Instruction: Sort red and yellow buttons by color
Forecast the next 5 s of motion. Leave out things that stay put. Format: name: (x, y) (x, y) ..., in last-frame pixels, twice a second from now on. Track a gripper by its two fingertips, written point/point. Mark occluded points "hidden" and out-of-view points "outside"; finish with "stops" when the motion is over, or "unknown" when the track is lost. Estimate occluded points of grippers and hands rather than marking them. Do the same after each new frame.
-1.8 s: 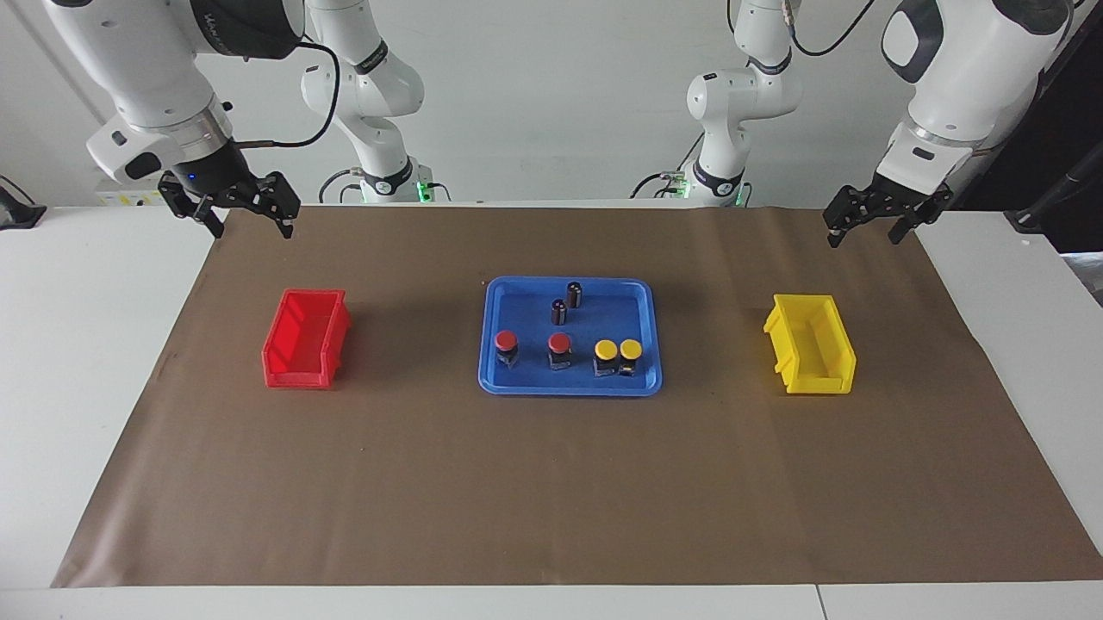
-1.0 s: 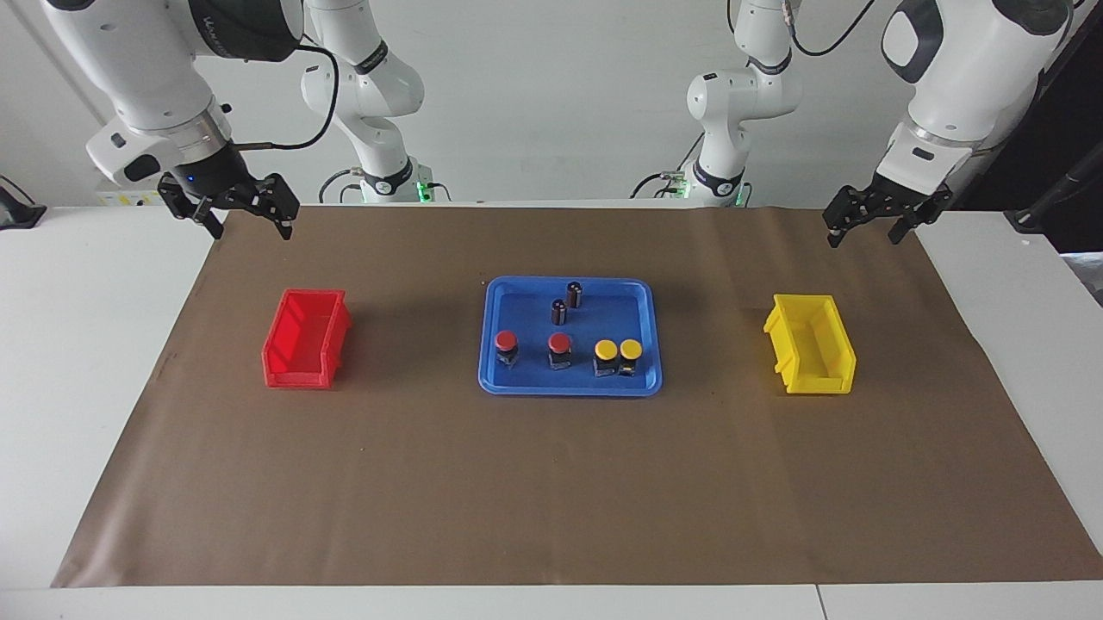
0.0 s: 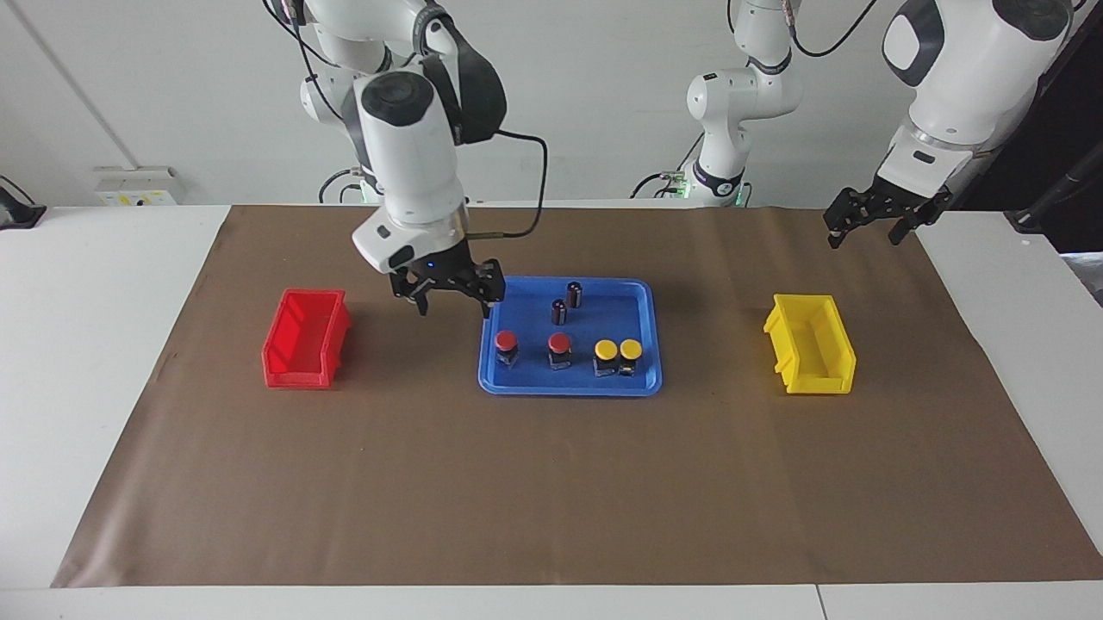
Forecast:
red push button: (507, 348) (507, 348) (507, 348) (506, 349) (433, 326) (321, 299) (298, 304) (305, 310) stops
yellow push button: (629, 356) (629, 356) (629, 356) (629, 356) (629, 356) (629, 356) (629, 356) (629, 356) (631, 358) (632, 358) (666, 338)
robot's left gripper: (837, 244)/(893, 240) (838, 245)/(894, 240) (838, 245)/(894, 241) (837, 250)/(892, 245) (789, 279)/(839, 275) (669, 314)/(705, 310) (628, 340)/(660, 335) (619, 355)/(650, 348) (621, 358)/(651, 352) (627, 359)/(646, 355) (644, 339)/(664, 332)
robot's right gripper: (425, 311)/(483, 314) (476, 341)/(525, 345) (485, 343)/(524, 346) (494, 344)/(521, 345) (470, 330)/(493, 331) (293, 288)/(318, 286) (286, 299)/(308, 297) (298, 310)/(319, 307) (296, 312)/(317, 309) (292, 312)/(321, 308) (272, 299)/(312, 292)

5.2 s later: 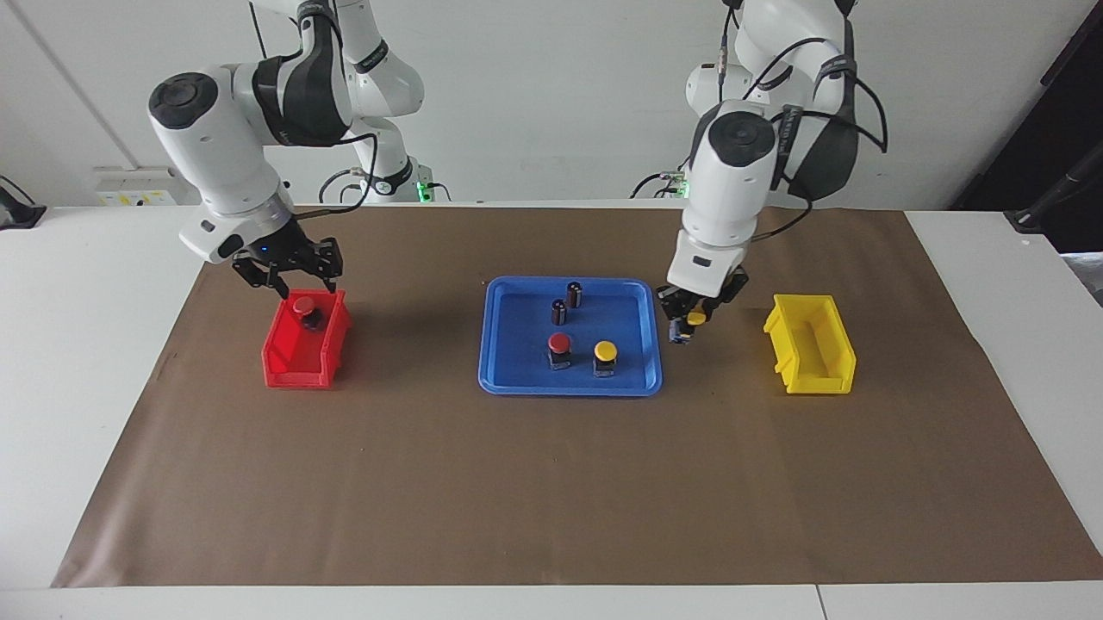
red push button: (560, 350) (560, 350) (560, 350) (560, 350) (560, 350) (556, 351) (513, 348) (338, 321) (294, 320) (298, 335) (304, 345)
yellow push button: (688, 325) (852, 324) (831, 321) (816, 326) (806, 332) stops
robot's left gripper: (697, 323)/(719, 317) (852, 322)/(875, 318) (830, 317)/(850, 314) (810, 327)/(829, 324) (798, 330)/(818, 328) (801, 330)/(821, 327) (793, 328)/(836, 323) (820, 314)/(871, 307) (667, 332)/(715, 326) (589, 343)/(633, 336) (586, 353)/(624, 346)
robot's right gripper: (299, 297)/(343, 292) (488, 316)/(537, 316) (526, 334)/(571, 333) (535, 345)/(577, 344) (537, 347)/(574, 346) (546, 349)/(567, 349) (487, 345)/(510, 345) (312, 313)/(337, 310) (271, 318)/(295, 314) (284, 332)/(306, 329) (288, 345)/(310, 342)

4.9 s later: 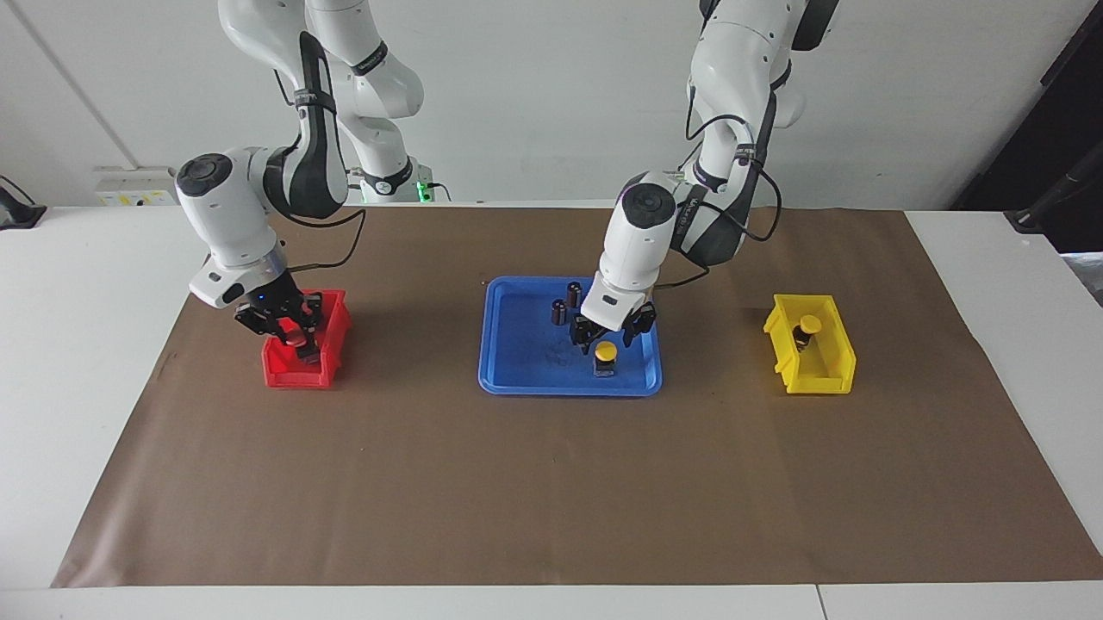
yellow push button: (605, 356) (606, 358) (628, 353) (694, 350) (805, 351) (839, 352) (826, 353) (820, 360) stops
robot's left gripper: (586, 352)/(624, 345) (592, 356)/(619, 352) (598, 356)/(618, 352) (726, 349)/(748, 345) (810, 343)/(833, 342) (832, 349)/(854, 350) (822, 344)/(843, 345) (815, 355)/(836, 354) (812, 354)/(845, 351) (840, 307)/(895, 305) (854, 244)/(915, 245)
robot's right gripper: (287, 344)/(309, 341) (290, 346)/(313, 343) (264, 327)/(306, 319) (214, 248)/(276, 242) (171, 218)/(236, 217) (169, 222)/(232, 222) (181, 224)/(245, 224) (182, 220)/(246, 220) stops

